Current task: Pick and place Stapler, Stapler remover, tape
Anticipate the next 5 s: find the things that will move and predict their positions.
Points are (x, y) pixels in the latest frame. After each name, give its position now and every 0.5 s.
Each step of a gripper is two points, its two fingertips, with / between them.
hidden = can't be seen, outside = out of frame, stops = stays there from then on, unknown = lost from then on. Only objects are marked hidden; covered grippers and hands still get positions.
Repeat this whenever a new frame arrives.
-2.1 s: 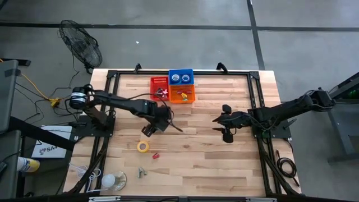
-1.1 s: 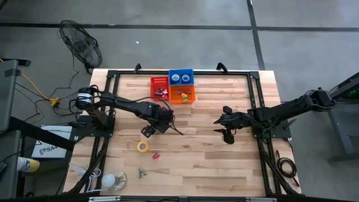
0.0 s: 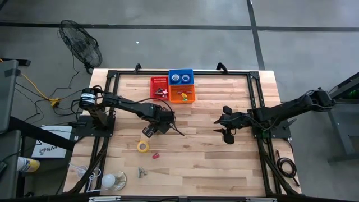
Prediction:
robot's left gripper: (162, 123)/(158, 128) (161, 124)/(159, 127) (162, 121)/(161, 124) (166, 112)/(164, 115) (163, 98)/(162, 101) (162, 85)/(162, 88) (158, 81)/(159, 84) (158, 82)/(159, 85) (157, 81)/(160, 87) (157, 81)/(161, 87) (155, 77)/(158, 84)

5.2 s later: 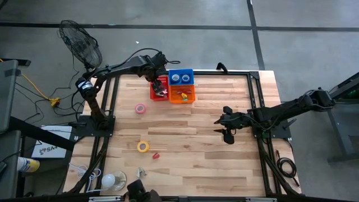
robot's left gripper: (154, 78)/(157, 84) (154, 83)/(157, 90) (151, 93)/(153, 101) (148, 99)/(151, 107) (141, 105)/(145, 112) (140, 105)/(145, 111) (141, 108)/(146, 114) (142, 111)/(144, 113) (144, 112)/(145, 113) (149, 109)/(149, 110) (149, 109)/(149, 110)

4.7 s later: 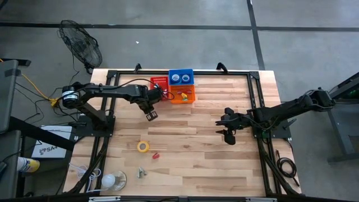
pink tape roll: hidden hidden hidden hidden hidden hidden (180, 92) (192, 102) stops
robot's left gripper: (150, 108)/(150, 109) (148, 106)/(149, 107) (154, 99)/(154, 100) (155, 98)/(155, 99) (158, 97)/(158, 98) (166, 95)/(167, 96) (181, 96)/(181, 98) (191, 106)/(190, 107) stops
robot's right gripper: (216, 132)/(216, 126) (216, 132)/(216, 126) (216, 132)/(216, 126) (214, 127)/(215, 120) (210, 120)/(211, 113) (209, 113)/(212, 107) (208, 107)/(210, 101) (201, 103)/(204, 95) (198, 101)/(201, 94) (189, 102)/(192, 95) (191, 97)/(194, 91)

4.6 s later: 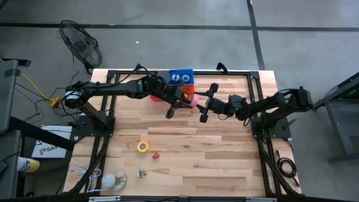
pink tape roll: (194, 101) (194, 100) (193, 98) (191, 93) (189, 88) (187, 81) (184, 73) stops
robot's left gripper: (192, 105)/(192, 107) (192, 104)/(192, 106) (192, 103)/(192, 105) (191, 101)/(191, 105) (180, 82)/(182, 91) (164, 75)/(166, 84) (153, 76)/(156, 84) (147, 79)/(151, 87) (146, 80)/(150, 87) (145, 81)/(149, 88) (142, 90)/(145, 97)
robot's right gripper: (190, 101)/(192, 93) (191, 97)/(194, 91) (193, 96)/(195, 93) (193, 96)/(193, 95) (189, 89)/(189, 88) (190, 75)/(190, 74) (187, 69)/(187, 68) (187, 73)/(187, 72) (187, 74)/(188, 72) (188, 71)/(189, 68) (195, 73)/(196, 69)

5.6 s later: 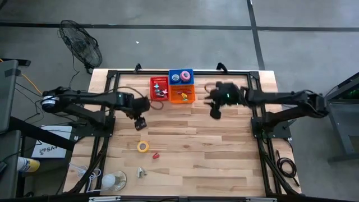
yellow tape roll: (143, 146) (143, 146) (143, 147) (144, 149) hidden hidden hidden hidden (173, 120) (191, 105) (193, 100)
robot's left gripper: (141, 115)/(144, 121) (140, 126)/(143, 134) (138, 133)/(141, 140) (139, 133)/(143, 140) (140, 138)/(143, 146) (139, 140)/(143, 148) (140, 141)/(143, 147) (144, 140)/(144, 141) (170, 115)/(171, 116) (189, 99)/(189, 100) (192, 93)/(192, 95)
robot's right gripper: (203, 101)/(204, 98) (204, 126)/(204, 119) (206, 138)/(205, 130) (207, 141)/(207, 133) (207, 141)/(207, 133) (207, 141)/(207, 133) (207, 141)/(207, 133) (206, 138)/(207, 130) (197, 127)/(198, 118) (193, 118)/(194, 110) (192, 112)/(193, 103)

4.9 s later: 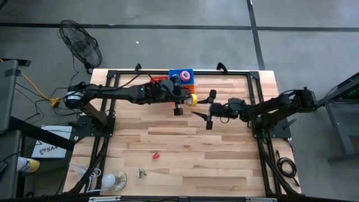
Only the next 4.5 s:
yellow tape roll: (192, 100) (195, 99) (195, 99) (196, 96) (194, 89) (188, 81) (179, 75) stops
robot's left gripper: (191, 93)/(191, 95) (194, 92)/(194, 93) (194, 91)/(194, 93) (191, 86)/(191, 91) (177, 74)/(179, 82) (167, 69)/(170, 76) (159, 72)/(163, 78) (157, 78)/(160, 84) stops
robot's right gripper: (192, 113)/(193, 104) (191, 110)/(192, 102) (192, 106)/(192, 104) (192, 104)/(192, 102) (190, 94)/(191, 93) (186, 85)/(187, 84) (179, 80)/(179, 79) (172, 79)/(172, 78) (175, 79)/(175, 78) (178, 79)/(178, 78)

